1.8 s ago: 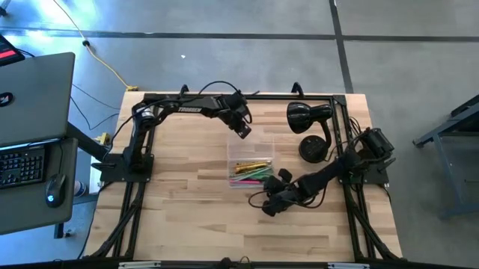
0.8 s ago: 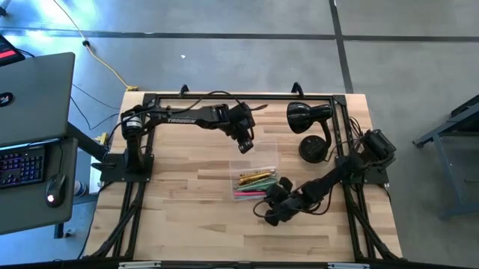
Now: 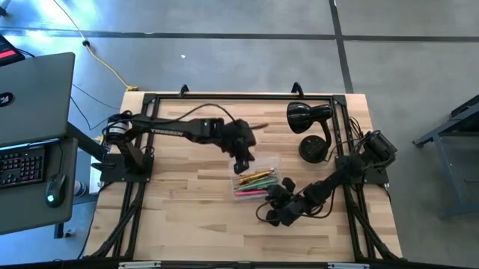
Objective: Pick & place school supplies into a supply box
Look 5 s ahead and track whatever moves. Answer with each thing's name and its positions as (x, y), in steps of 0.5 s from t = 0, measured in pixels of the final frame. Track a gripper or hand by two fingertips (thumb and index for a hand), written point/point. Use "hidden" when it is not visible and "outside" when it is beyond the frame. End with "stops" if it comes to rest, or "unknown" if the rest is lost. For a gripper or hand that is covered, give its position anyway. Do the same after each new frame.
robot's left gripper: (253, 161)/(253, 162) (251, 178)/(251, 178) (251, 173)/(251, 173) (240, 161)/(240, 161) (241, 177)/(241, 177) (244, 188)/(244, 188) (244, 188)/(244, 188) (244, 188)/(244, 188) (244, 188)/(244, 188) (241, 165)/(241, 166) (239, 162)/(239, 162)
robot's right gripper: (265, 198)/(265, 198) (268, 205)/(268, 205) (268, 199)/(268, 199) (269, 160)/(269, 160) (260, 167)/(260, 167) (264, 186)/(264, 186) (262, 193)/(262, 193) (262, 196)/(262, 196) (260, 186)/(260, 186) stops

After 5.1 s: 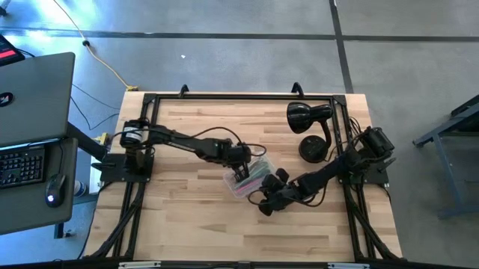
robot's left gripper: (242, 164)/(242, 164) (244, 164)/(244, 164) (246, 163)/(246, 163) (242, 161)/(242, 161) (249, 165)/(249, 165) (248, 181)/(248, 181) (246, 182)/(246, 182) (245, 181)/(245, 181) (245, 180)/(245, 180) (246, 178)/(246, 178) (237, 161)/(237, 161)

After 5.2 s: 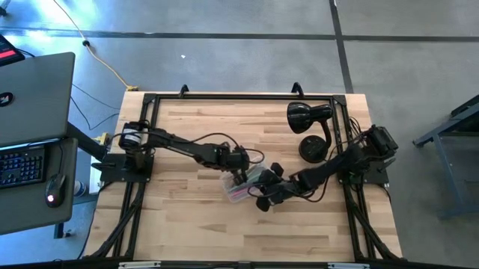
clear plastic box of pens: (246, 182) (248, 188) (250, 192) (248, 192) (246, 189) (244, 184) (243, 182) (246, 184) (250, 185) stops
robot's left gripper: (241, 166)/(241, 166) (241, 166)/(241, 166) (242, 166)/(242, 166) (249, 169)/(249, 169) (249, 170)/(249, 170) (249, 169)/(249, 169) (249, 169)/(250, 169) (246, 166)/(246, 166) (233, 154)/(233, 154) (226, 168)/(226, 168) (233, 190)/(233, 190)
robot's right gripper: (255, 186)/(255, 186) (255, 196)/(255, 196) (257, 206)/(257, 206) (256, 214)/(256, 214) (253, 207)/(253, 207) (251, 198)/(251, 198) (248, 190)/(248, 190) (251, 201)/(251, 201) (257, 211)/(257, 211) (258, 193)/(258, 193) (253, 199)/(253, 199)

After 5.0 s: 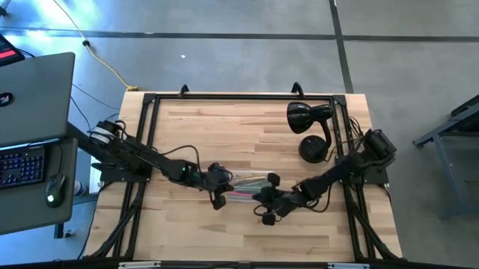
red-handled screwdriver: hidden hidden hidden hidden hidden hidden hidden (140, 10) (80, 47) (21, 83) (21, 83)
bare hand on the right: outside outside outside outside outside outside outside (154, 5)/(153, 11) (145, 21)/(146, 26) (135, 37)/(138, 42) (184, 13)/(186, 17)
robot's left gripper: (233, 190)/(233, 190) (235, 185)/(235, 185) (209, 160)/(209, 160) (177, 161)/(177, 161) (176, 160)/(176, 160) (181, 163)/(181, 163) (184, 173)/(183, 174) (183, 179)/(183, 181) stops
robot's right gripper: (253, 199)/(253, 199) (252, 198)/(252, 198) (274, 193)/(274, 193) (295, 195)/(295, 195) (300, 179)/(300, 179) (301, 169)/(301, 169) (299, 163)/(299, 163) stops

